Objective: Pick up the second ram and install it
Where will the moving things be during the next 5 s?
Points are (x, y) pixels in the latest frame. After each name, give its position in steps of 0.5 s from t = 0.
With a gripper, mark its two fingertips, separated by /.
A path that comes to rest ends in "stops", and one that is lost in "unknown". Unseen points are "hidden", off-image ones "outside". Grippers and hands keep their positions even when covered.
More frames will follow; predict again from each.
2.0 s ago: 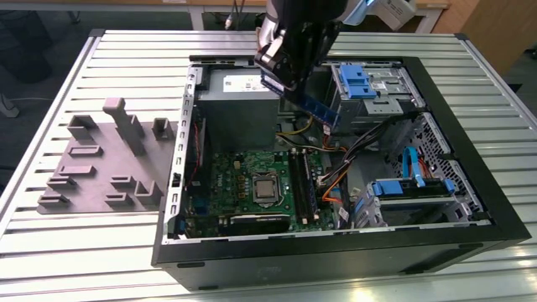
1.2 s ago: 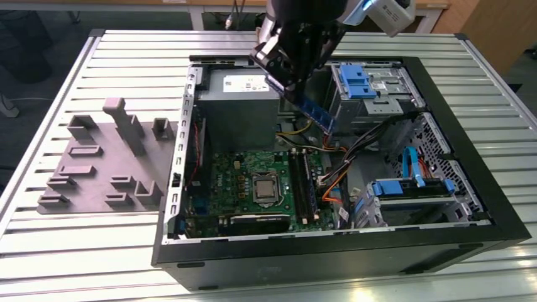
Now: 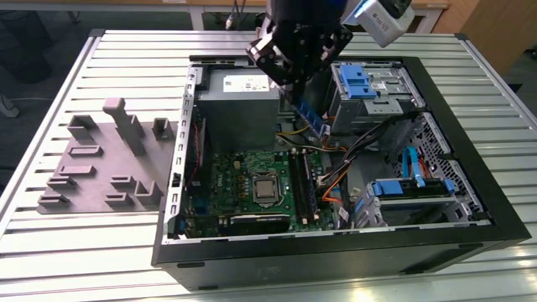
blue RAM stick: (298, 104) (298, 105) (298, 105) (298, 106) (297, 107) (297, 108) (296, 109) (296, 110) (296, 110) (295, 111) (295, 115)

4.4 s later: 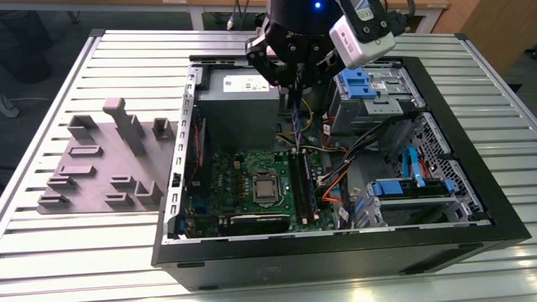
blue RAM stick: (295, 111) (295, 114) (295, 117) (295, 121) (296, 124) (296, 128) (296, 132) (296, 135) (296, 139) (295, 143) (295, 148)
gripper: (292, 106)/(289, 106) (292, 107)/(290, 107) (292, 111)/(289, 112) (292, 114)/(289, 114) (293, 118)/(290, 118) (293, 122)/(290, 122) (293, 126)/(290, 126) (293, 129)/(290, 129) (292, 133)/(290, 133) (292, 137)/(289, 137) (291, 140)/(288, 140)

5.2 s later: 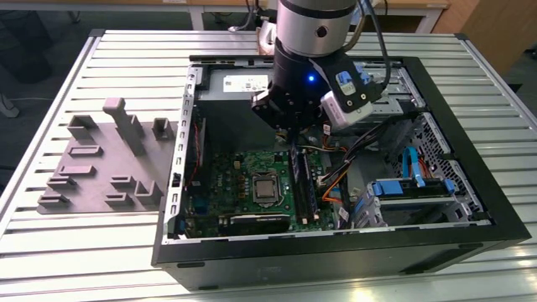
blue RAM stick: (294, 149) (294, 153) (295, 156) (296, 158) (296, 158) (295, 161) (296, 163) (297, 164) (297, 166) stops
gripper: (291, 141)/(288, 142) (290, 145)/(288, 145) (292, 148)/(290, 148) (293, 149)/(290, 149) (293, 150)/(290, 150) (292, 152)/(290, 153) (292, 155)/(290, 155) (293, 157)/(291, 157) (293, 159)/(291, 159) stops

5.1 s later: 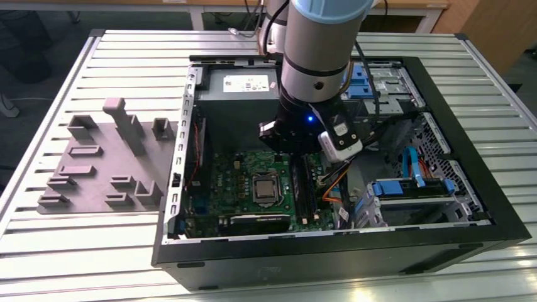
blue RAM stick: (296, 169) (297, 171) (297, 172) (298, 173) (298, 174) (298, 176) (299, 177) stops
gripper: (293, 162)/(290, 162) (293, 163)/(290, 163) (293, 166)/(291, 166) (294, 168)/(291, 168) (295, 170)/(292, 170) (295, 173)/(292, 173) stops

